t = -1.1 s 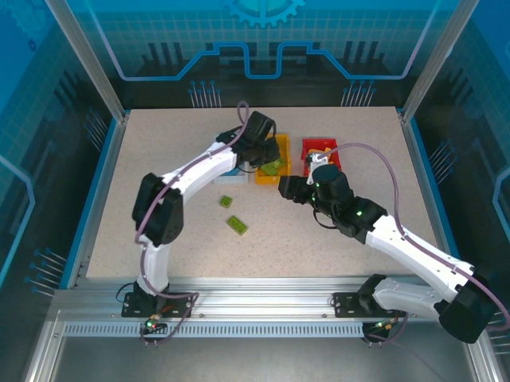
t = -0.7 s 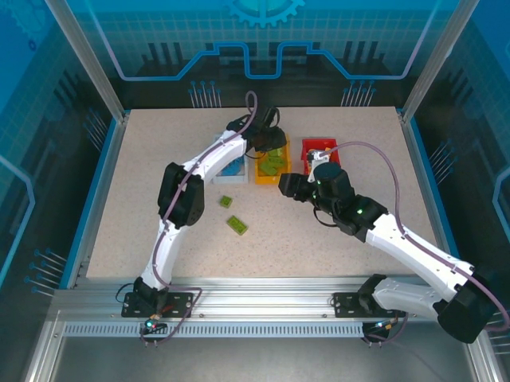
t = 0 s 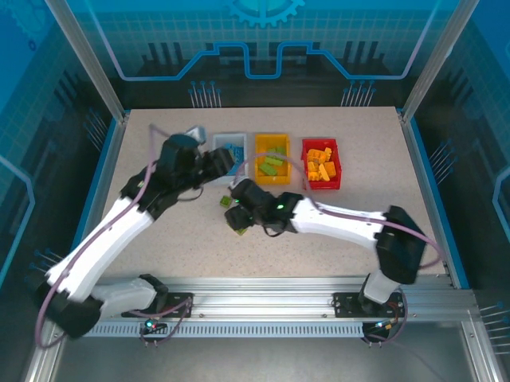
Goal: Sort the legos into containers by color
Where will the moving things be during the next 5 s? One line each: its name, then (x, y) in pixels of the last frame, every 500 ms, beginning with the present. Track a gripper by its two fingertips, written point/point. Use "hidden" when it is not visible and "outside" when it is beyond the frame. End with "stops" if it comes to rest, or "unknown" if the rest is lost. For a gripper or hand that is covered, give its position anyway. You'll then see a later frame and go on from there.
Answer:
long green lego brick: (237, 225) (237, 225) (237, 225) hidden (272, 161) stops
robot's left gripper: (219, 162)/(231, 157) (176, 213)/(189, 206) (180, 216)/(193, 210) (215, 191)/(228, 185) (239, 177)/(252, 174) (234, 174)/(250, 172) (212, 195)/(233, 194) (218, 203)/(235, 207) (225, 199)/(233, 201) (265, 153)/(273, 154) (262, 143)/(270, 144)
robot's right gripper: (233, 214)/(250, 205) (232, 227)/(244, 217) (239, 224)/(246, 219) (265, 164)/(273, 163) (260, 153)/(272, 154) (268, 145)/(281, 146) (251, 221)/(266, 211) (250, 229)/(266, 220) (254, 224)/(269, 216) (299, 166)/(316, 169) (300, 154)/(316, 157)

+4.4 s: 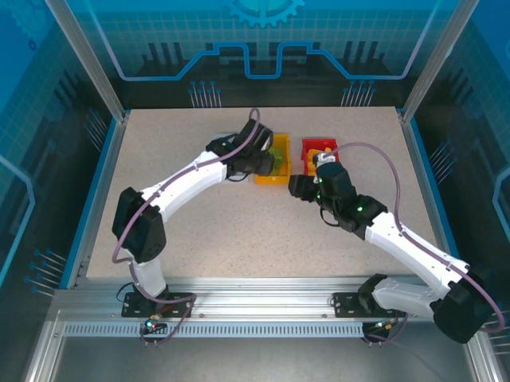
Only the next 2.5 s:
robot's left gripper: (259, 163)/(267, 165) (264, 144)/(271, 145) (261, 144)/(275, 144) (223, 140)/(250, 133) (155, 200)/(185, 194) (162, 183)/(189, 181)
robot's right gripper: (293, 178)/(310, 179) (299, 154)/(316, 157) (298, 157)/(315, 160) (328, 160)/(358, 168) (350, 198)/(380, 202) (342, 180)/(370, 182)

